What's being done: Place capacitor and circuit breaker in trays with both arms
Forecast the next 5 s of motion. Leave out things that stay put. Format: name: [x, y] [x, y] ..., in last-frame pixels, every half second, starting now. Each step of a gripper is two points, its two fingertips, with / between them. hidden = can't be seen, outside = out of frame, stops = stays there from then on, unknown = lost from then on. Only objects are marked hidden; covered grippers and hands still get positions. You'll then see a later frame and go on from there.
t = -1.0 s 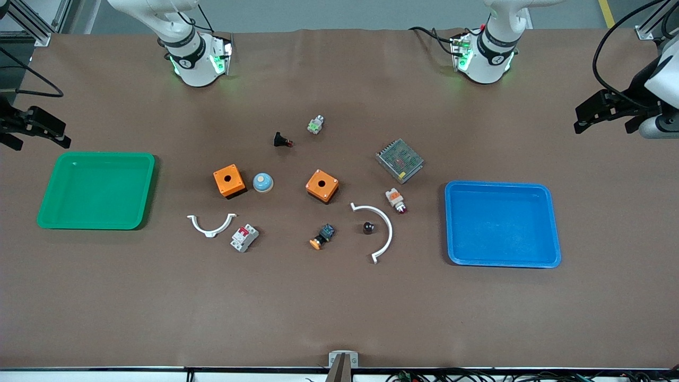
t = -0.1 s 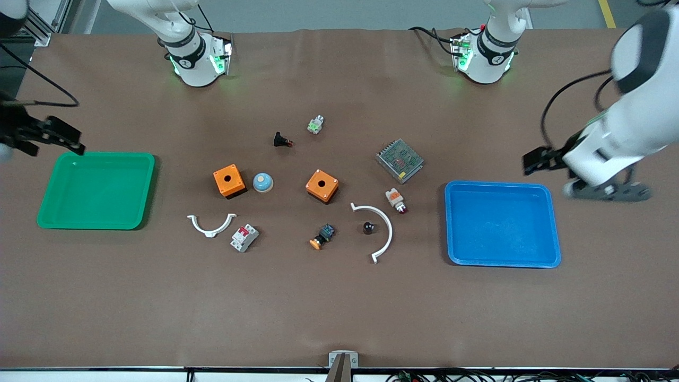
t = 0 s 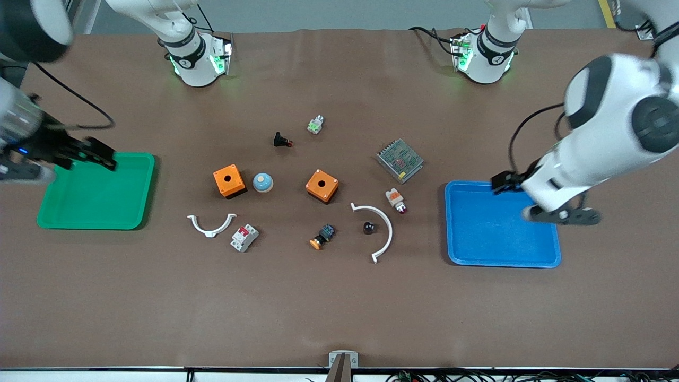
small black capacitor: [368, 228] [368, 228] [368, 228] hidden hidden hidden [500, 228] stops
white and red circuit breaker: [244, 238] [244, 238] [244, 238] [244, 238] [240, 239] [228, 240] [160, 226] [107, 198] [102, 188] [120, 191] [127, 192]
robot's left gripper: [497, 191]/[535, 194] [427, 223]/[459, 220] [370, 232]/[393, 226] [357, 232]/[375, 227] [366, 236]/[376, 233] [448, 245]/[459, 242] [494, 234]/[504, 231] [494, 232]/[506, 228] [529, 248]/[560, 238] [582, 196]/[626, 189] [594, 153]/[640, 152]
robot's right gripper: [73, 166]/[113, 167] [159, 203]/[193, 209] [207, 218]/[233, 232] [227, 224]/[250, 239] [234, 225]/[250, 237] [229, 232]/[239, 239] [160, 222]/[172, 228] [98, 192]/[111, 193] [89, 182]/[101, 181] [111, 185]/[123, 184] [102, 188]/[127, 186]

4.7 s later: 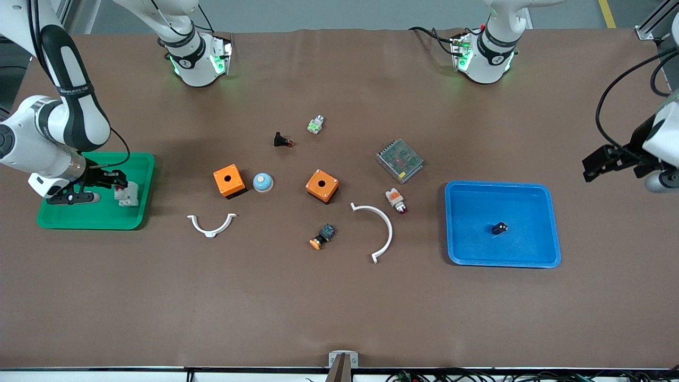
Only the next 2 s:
robot's left gripper: [587, 178]/[634, 174] [595, 138]/[642, 138] [587, 131]/[632, 131] [581, 130]/[627, 131] [567, 129]/[612, 131]
robot's right gripper: [111, 186]/[125, 184] [94, 188]/[123, 186] [77, 183]/[111, 181] [63, 160]/[99, 156] [39, 141]/[79, 136]

